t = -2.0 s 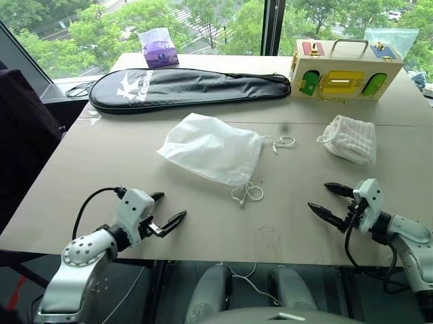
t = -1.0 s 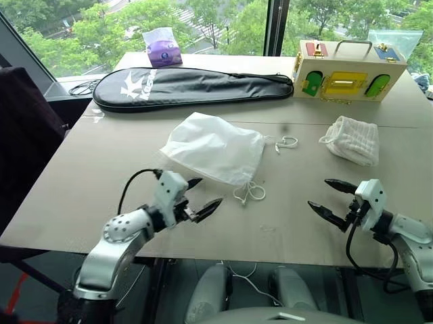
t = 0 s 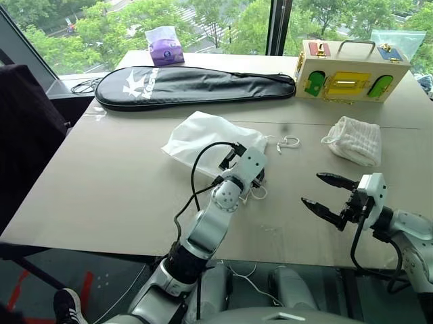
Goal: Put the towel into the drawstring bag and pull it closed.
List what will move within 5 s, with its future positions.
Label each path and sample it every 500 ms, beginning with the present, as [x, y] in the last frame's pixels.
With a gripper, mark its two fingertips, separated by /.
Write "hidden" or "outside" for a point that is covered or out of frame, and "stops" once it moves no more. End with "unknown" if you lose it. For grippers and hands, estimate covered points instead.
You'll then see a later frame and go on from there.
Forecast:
white drawstring bag: [217, 148] [209, 141] [200, 135] [195, 136] [190, 136] [195, 129] [203, 127] [215, 118] [227, 119] [231, 120] [233, 114]
folded white towel: [354, 141] [354, 141] [354, 141] [354, 141] [354, 141] [349, 140] [339, 139] [313, 136] [250, 147] [252, 139] [265, 130]
left gripper: [243, 150]/[261, 169] [225, 146]/[239, 164] [205, 139]/[215, 153] [201, 139]/[208, 149] [196, 140]/[202, 144] [202, 125]/[206, 128] [210, 119]/[212, 122] [214, 106]/[216, 109] [222, 105]/[223, 108] [234, 115]/[235, 118] [243, 126]/[244, 128]
right gripper: [316, 174]/[301, 198] [316, 177]/[302, 201] [320, 175]/[304, 198] [337, 156]/[316, 174] [353, 138]/[327, 151] [355, 130]/[333, 136] [339, 135]/[329, 139] [311, 135]/[308, 136] [249, 152]/[246, 153] [250, 140]/[248, 141] [269, 131]/[267, 133]

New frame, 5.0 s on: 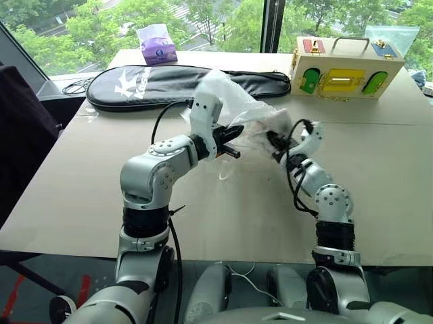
white drawstring bag: [233, 114] [215, 134] [241, 116] [250, 119] [256, 133] [260, 135] [261, 140] stops
folded white towel: [265, 130] [233, 143] [249, 121] [255, 123] [259, 137] [261, 140] [260, 144] stops
left gripper: [243, 126]/[244, 128] [245, 123]/[246, 125] [251, 129]/[253, 131] [254, 126]/[255, 129] [252, 120]/[253, 123] [257, 121]/[258, 124] [247, 117]/[248, 120] [247, 117]/[248, 120] [247, 117]/[248, 120] [251, 117]/[253, 120] [237, 138]/[247, 146]
right gripper: [269, 131]/[267, 133] [230, 149]/[227, 152] [252, 130]/[250, 133] [257, 131]/[250, 137] [251, 141]/[237, 154] [266, 147]/[246, 164] [313, 167]/[294, 187] [291, 145]/[279, 175] [290, 144]/[288, 150] [312, 127]/[310, 131] [315, 122]/[312, 126]

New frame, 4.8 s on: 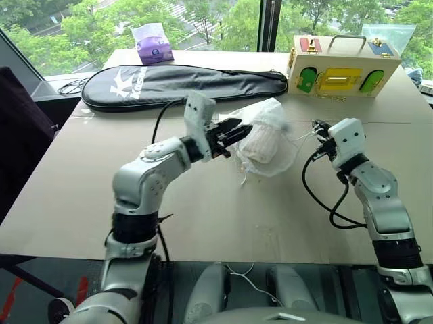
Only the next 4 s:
white drawstring bag: [262, 137] [265, 140] [263, 140] [260, 128] [257, 109] [258, 117] [251, 130] [254, 130] [261, 130]
left gripper: [242, 119]/[253, 126] [230, 166]/[238, 178] [217, 154]/[222, 159] [175, 123]/[177, 125] [98, 76]/[101, 76] [89, 82]/[93, 83] [193, 138]/[204, 146] [176, 161]/[189, 173] [162, 184]/[177, 199]
right gripper: [315, 121]/[313, 124] [314, 124]/[311, 128] [322, 125]/[320, 128] [347, 121]/[345, 124] [396, 114]/[393, 116] [405, 121]/[402, 124] [322, 157]/[308, 165] [346, 149]/[328, 162] [364, 165]/[347, 185]

